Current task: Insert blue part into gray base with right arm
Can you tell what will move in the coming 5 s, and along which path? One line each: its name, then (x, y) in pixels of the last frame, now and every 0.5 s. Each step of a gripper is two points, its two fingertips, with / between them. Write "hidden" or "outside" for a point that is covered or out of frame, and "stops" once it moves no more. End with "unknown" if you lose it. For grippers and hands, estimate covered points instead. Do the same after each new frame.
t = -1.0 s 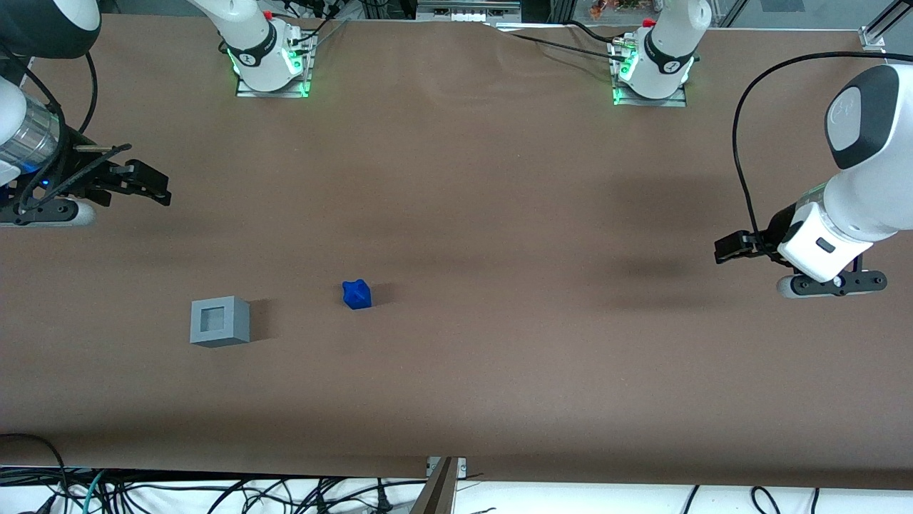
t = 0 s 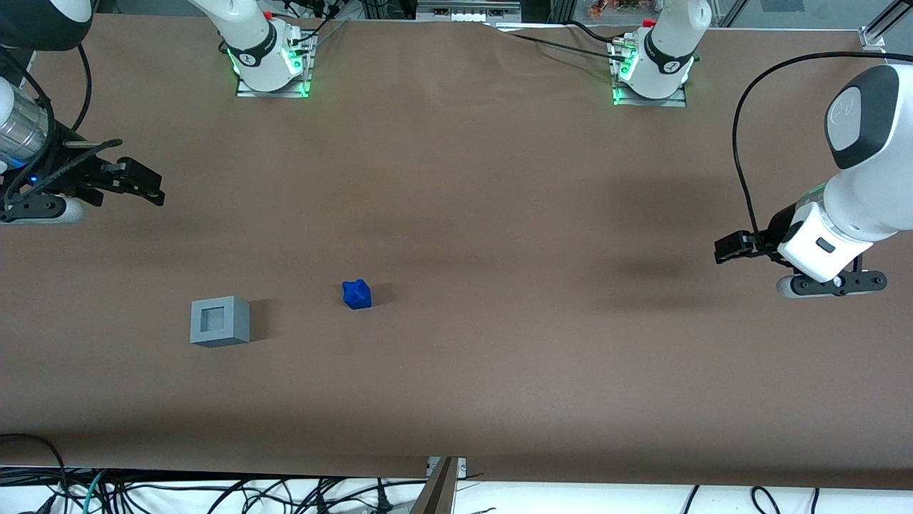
blue part: (357, 294) (357, 294) (357, 294) (357, 294) (357, 295) (358, 295) (357, 296) (352, 296) (288, 300) (200, 305) (183, 305)
gripper: (103, 201)/(158, 200) (102, 197)/(157, 197) (102, 198)/(157, 197) (113, 203)/(167, 202) (268, 280)/(313, 277) (334, 304)/(374, 301) (335, 296)/(371, 294) (348, 296)/(369, 294) (260, 303)/(282, 299) (185, 307)/(209, 303) (167, 306)/(191, 302)

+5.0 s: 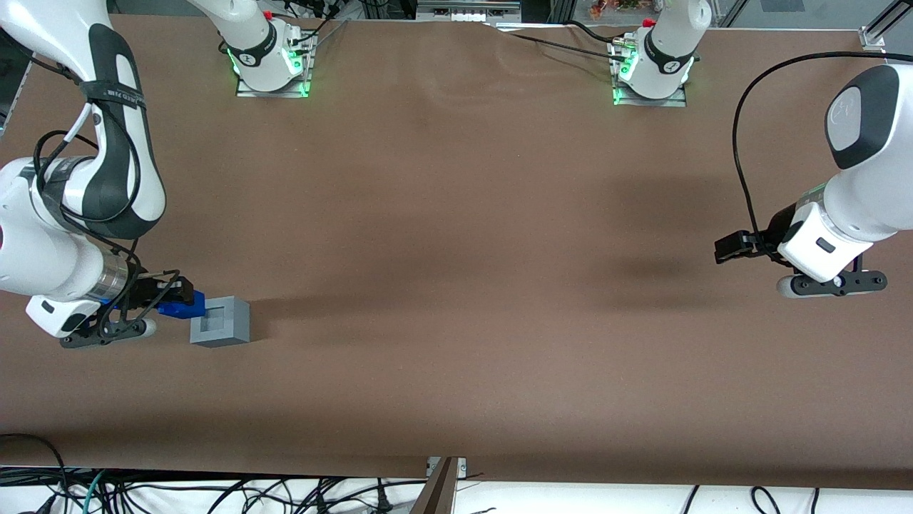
blue part: (183, 304) (191, 318) (196, 319) (201, 320) (204, 321) (204, 321) (204, 319) (204, 317) stops
gripper: (167, 306)/(191, 301) (176, 319)/(199, 316) (191, 323)/(214, 318) (189, 323)/(211, 319) (188, 323)/(211, 318) (189, 322)/(211, 317) (189, 321)/(212, 317) (189, 320)/(211, 316) (189, 314)/(211, 311) (172, 318)/(213, 313) (119, 275)/(168, 266)

